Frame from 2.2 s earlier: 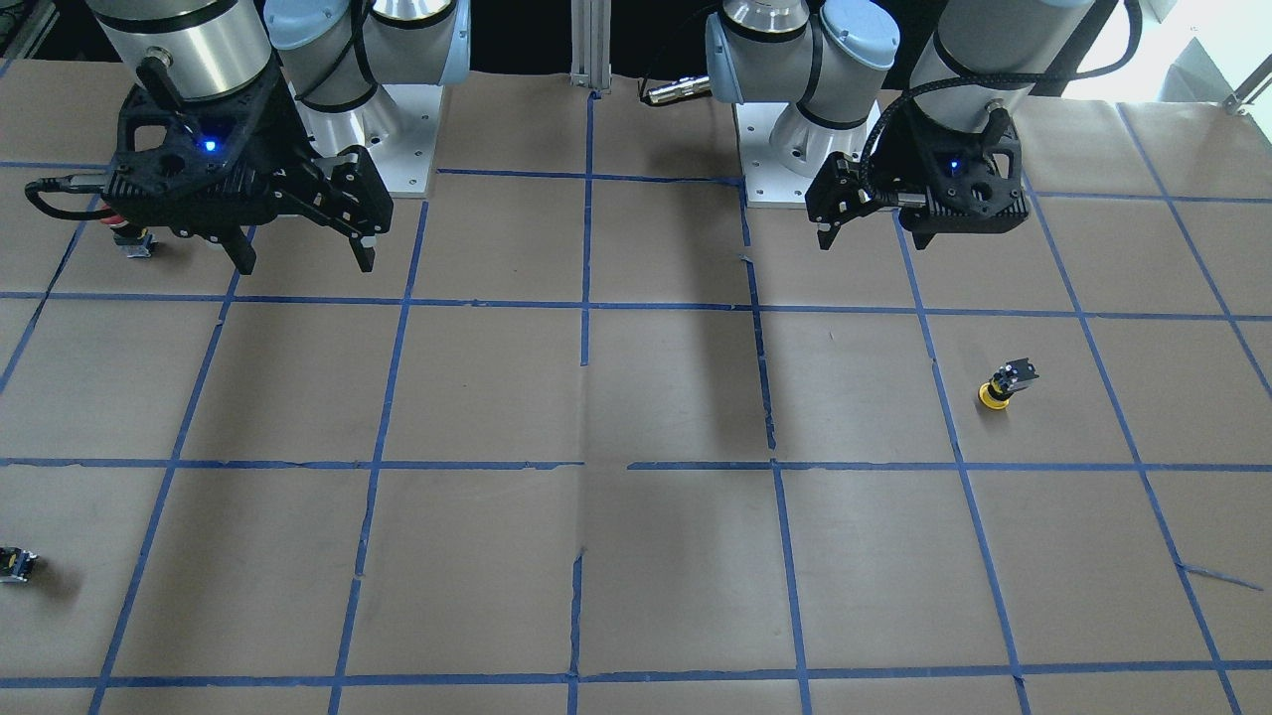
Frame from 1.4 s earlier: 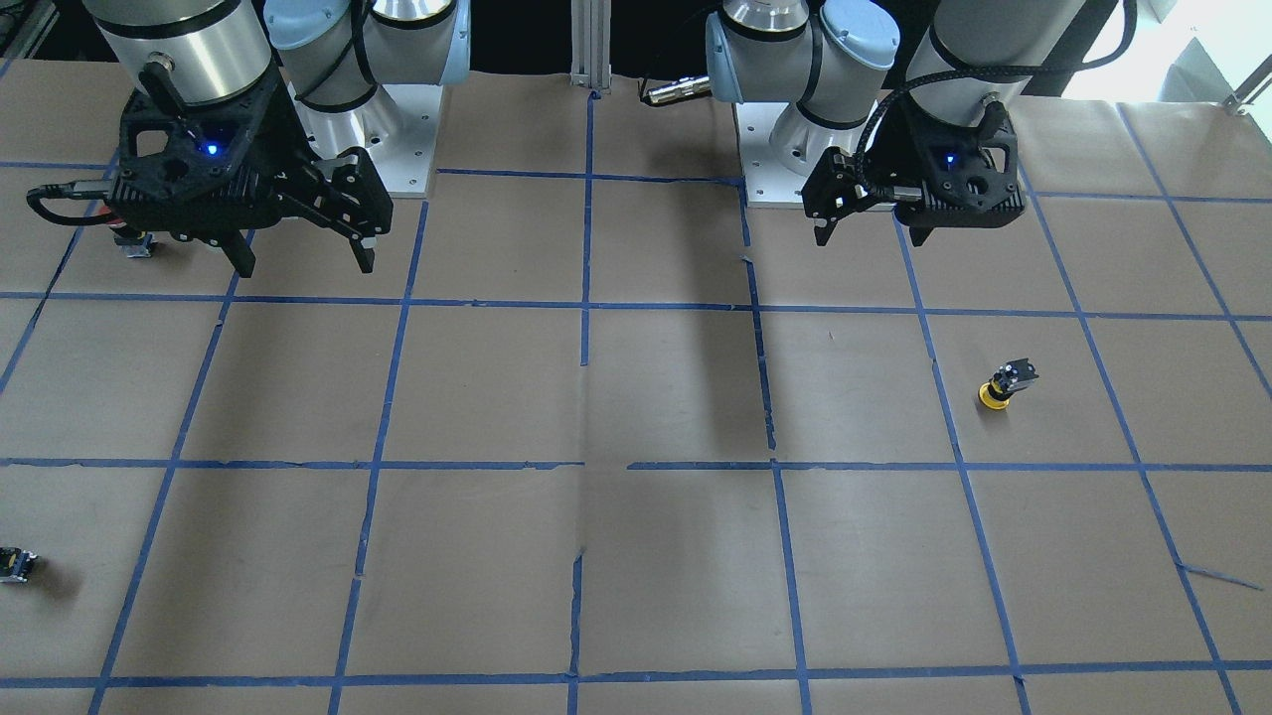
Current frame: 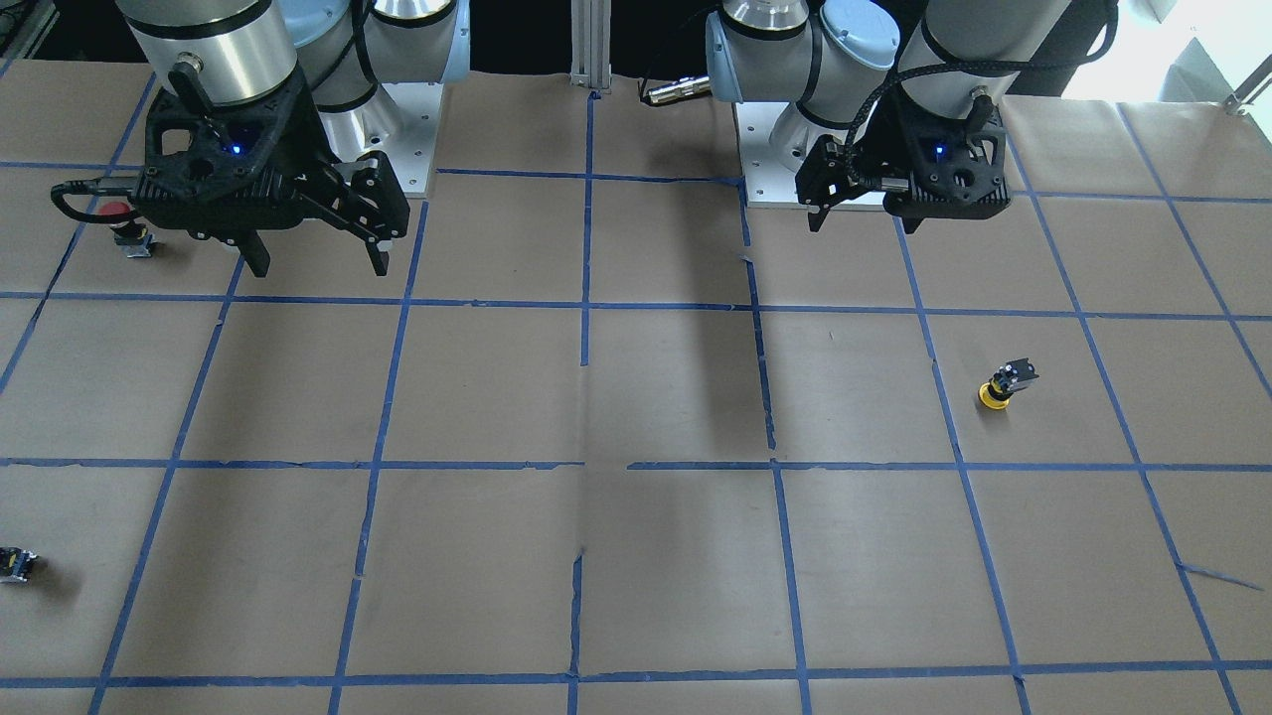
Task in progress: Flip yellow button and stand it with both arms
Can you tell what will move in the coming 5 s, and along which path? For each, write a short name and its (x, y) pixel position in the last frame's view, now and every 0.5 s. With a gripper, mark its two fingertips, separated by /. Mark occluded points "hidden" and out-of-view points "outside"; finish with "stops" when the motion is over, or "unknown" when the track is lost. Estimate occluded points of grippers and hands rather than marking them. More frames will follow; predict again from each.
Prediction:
robot's left gripper: (901, 228)/(816, 226) (902, 234)/(817, 232) (903, 232)/(817, 230) (912, 231)/(827, 231) (949, 258)/(864, 250) (1039, 284)/(958, 258) (1127, 310)/(1054, 267) (1103, 337)/(1047, 282) (1066, 372)/(1018, 319) (1050, 391)/(1008, 337) (1043, 399)/(1003, 345)

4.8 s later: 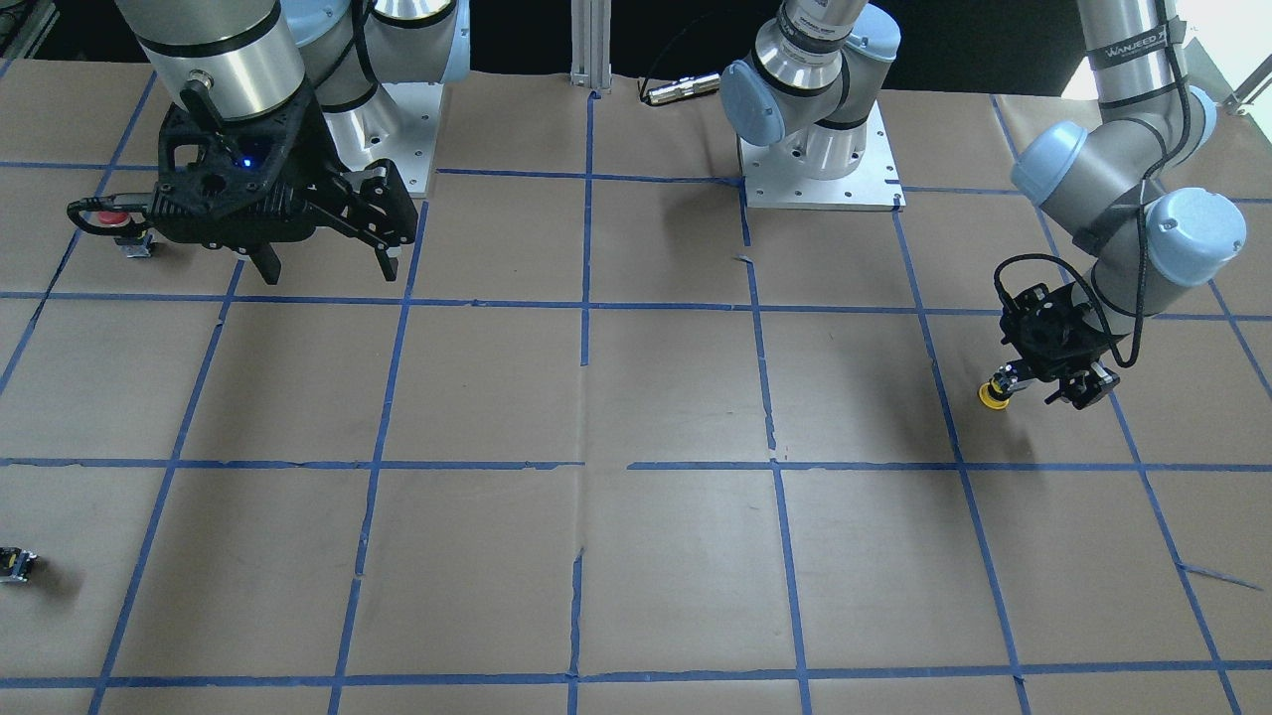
yellow push button: (1008, 383) (1009, 385) (1010, 386) (1005, 387) (945, 382) (868, 368) (765, 336) (666, 305) (634, 298) (603, 290) (573, 281)
robot's left gripper: (1047, 396)/(1007, 342) (1036, 401)/(999, 348) (1019, 388)/(1003, 365) (1025, 391)/(1009, 372) (996, 387)/(975, 370) (874, 361)/(855, 352) (759, 325)/(747, 322) (681, 293)/(676, 294) (648, 292)/(649, 295) (609, 281)/(612, 285) (584, 271)/(588, 276)
robot's right gripper: (388, 273)/(282, 276) (388, 275)/(282, 277) (388, 275)/(282, 277) (388, 274)/(281, 277) (388, 274)/(281, 277) (388, 274)/(281, 276) (388, 275)/(281, 277) (388, 274)/(282, 277) (399, 273)/(296, 278) (394, 266)/(300, 272) (421, 213)/(355, 219)

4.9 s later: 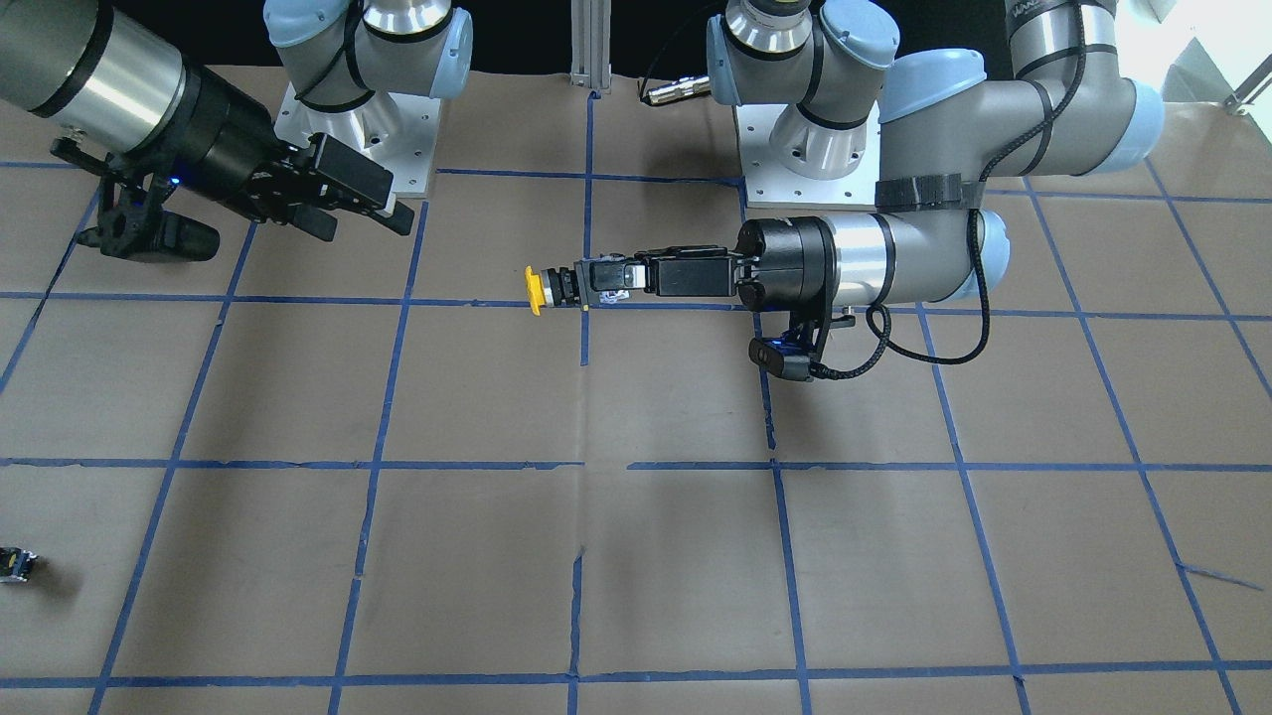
yellow push button: (576, 284) (558, 267) (540, 250) (532, 239) (528, 231) (528, 227) (530, 225) (532, 223) (506, 232) (471, 244) (436, 257)
robot's left gripper: (588, 273)/(591, 277) (567, 263)/(571, 267) (551, 244)/(554, 247) (537, 223)/(540, 225) (537, 220)/(540, 221) (537, 222)/(540, 224) (537, 218)/(540, 220) (537, 216)/(540, 217) (548, 208)/(556, 213) (601, 209)/(594, 217) (737, 294)/(704, 316)
robot's right gripper: (409, 224)/(340, 230) (475, 188)/(431, 199) (437, 236)/(418, 265) (431, 264)/(424, 296) (458, 244)/(451, 280) (470, 233)/(465, 269) (491, 232)/(487, 249) (491, 228)/(488, 246) (487, 220)/(486, 240) (469, 224)/(464, 244) (401, 247)/(387, 266)

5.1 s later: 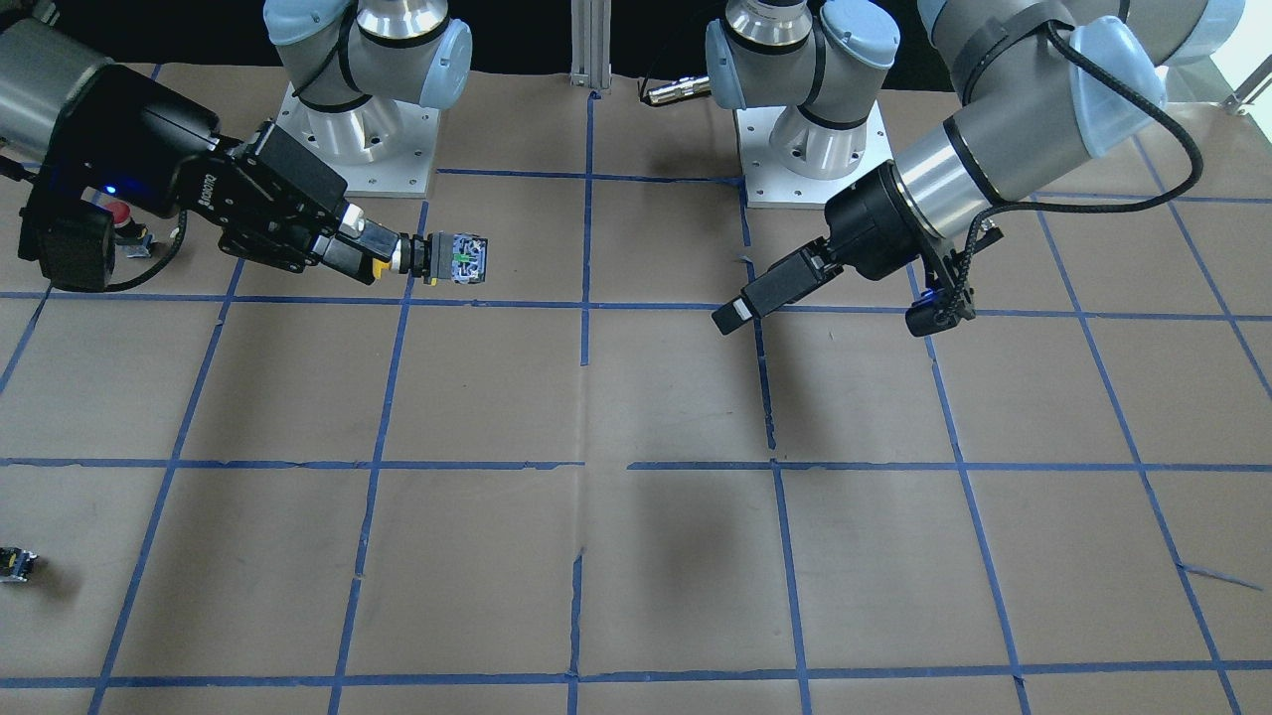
yellow push button: (431, 258) (339, 290) (248, 322) (164, 346) (84, 368) (41, 379) (59, 372) (78, 365) (88, 362) stops
robot's left gripper: (758, 302)/(720, 324) (911, 288)/(835, 298) (948, 255)/(866, 262) (920, 247)/(835, 250) (905, 244)/(821, 245) (904, 240)/(820, 241) (909, 233)/(824, 235) stops
robot's right gripper: (394, 252)/(379, 272) (339, 309)/(310, 326) (261, 321)/(229, 346) (150, 322)/(127, 353) (55, 356)/(40, 386) (43, 353)/(34, 381) (65, 345)/(59, 372) (82, 338)/(70, 377) (59, 326)/(26, 390) (30, 308)/outside (124, 276)/(36, 337)

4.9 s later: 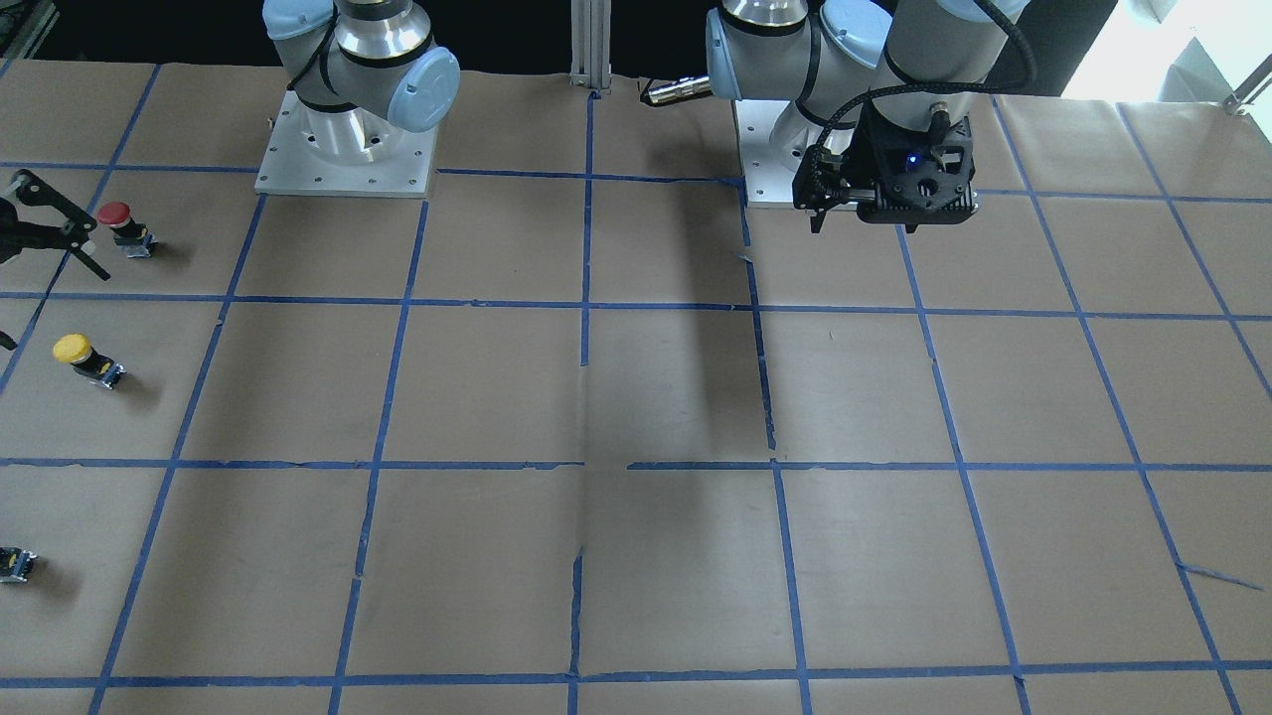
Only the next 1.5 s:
robot's right gripper: (103, 280)/(18, 343) (217, 259)/(121, 312) (334, 248)/(229, 278) (402, 262)/(293, 271)

